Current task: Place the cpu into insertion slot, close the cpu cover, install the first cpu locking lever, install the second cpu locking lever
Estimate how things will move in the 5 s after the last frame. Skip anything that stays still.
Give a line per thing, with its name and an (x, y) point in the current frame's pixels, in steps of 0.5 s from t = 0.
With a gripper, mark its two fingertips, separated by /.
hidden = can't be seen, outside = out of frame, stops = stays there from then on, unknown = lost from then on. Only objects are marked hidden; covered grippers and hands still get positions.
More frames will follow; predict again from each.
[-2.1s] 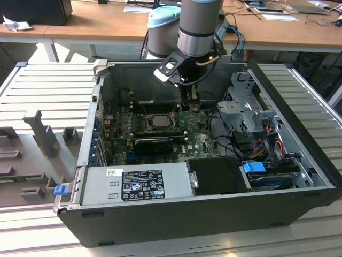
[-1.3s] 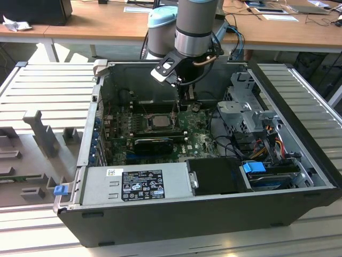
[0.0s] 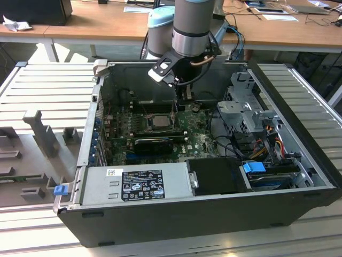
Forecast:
metal CPU cover: (173, 113) (166, 118) (161, 121) stops
gripper: (181, 111)/(181, 111) (180, 111)/(180, 111) (179, 111)/(179, 111) (179, 111)/(179, 111) (178, 111)/(178, 111) (177, 111)/(177, 111) (175, 111)/(175, 111) (171, 111)/(171, 111) (166, 112)/(166, 111) (163, 112)/(163, 112) (161, 112)/(161, 112)

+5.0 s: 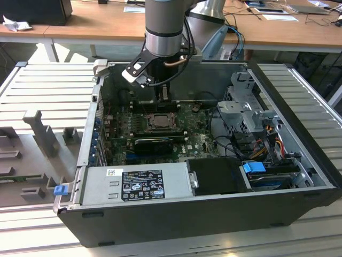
gripper: (161, 112)/(161, 112) (161, 111)/(161, 111) (161, 110)/(161, 110) (161, 109)/(161, 109) (161, 109)/(161, 108) (161, 108)/(161, 108) (161, 105)/(161, 105) (161, 100)/(161, 100) (161, 97)/(161, 97) stops

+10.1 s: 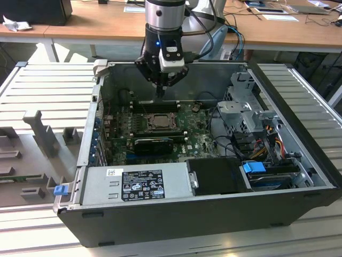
gripper: (160, 97)/(160, 97) (160, 97)/(160, 97) (160, 98)/(160, 98) (162, 98)/(162, 98) (164, 99)/(163, 99) (164, 99)/(164, 99) (160, 100)/(160, 100) (160, 101)/(159, 101) (158, 102)/(158, 102) (155, 101)/(155, 101) (155, 103)/(155, 103)

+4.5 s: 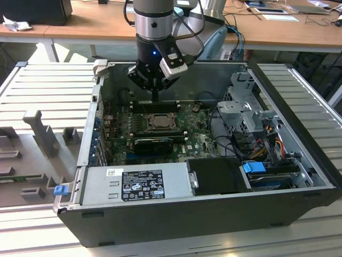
gripper: (155, 101)/(155, 101) (155, 103)/(155, 103) (155, 104)/(154, 104) (152, 104)/(152, 104) (151, 106)/(151, 106) (151, 106)/(151, 106) (150, 106)/(150, 106) (147, 107)/(147, 107) (147, 107)/(147, 107) (141, 108)/(141, 108) (138, 108)/(138, 108)

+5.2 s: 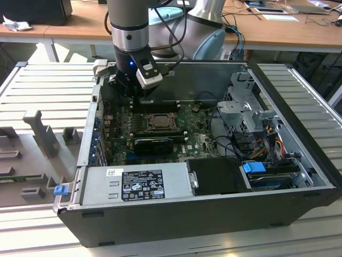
metal CPU locking lever: (142, 105) (142, 105) (142, 105) (142, 105) (142, 105) (142, 105) (142, 105) (144, 105) (149, 105) (158, 109) (158, 109)
gripper: (138, 108)/(137, 108) (137, 108)/(136, 108) (136, 108)/(136, 108) (135, 108)/(135, 108) (135, 107)/(135, 107) (134, 104)/(134, 104) (134, 103)/(134, 103) (138, 103)/(137, 103) (146, 102)/(146, 102) (154, 104)/(154, 104) (156, 104)/(156, 104)

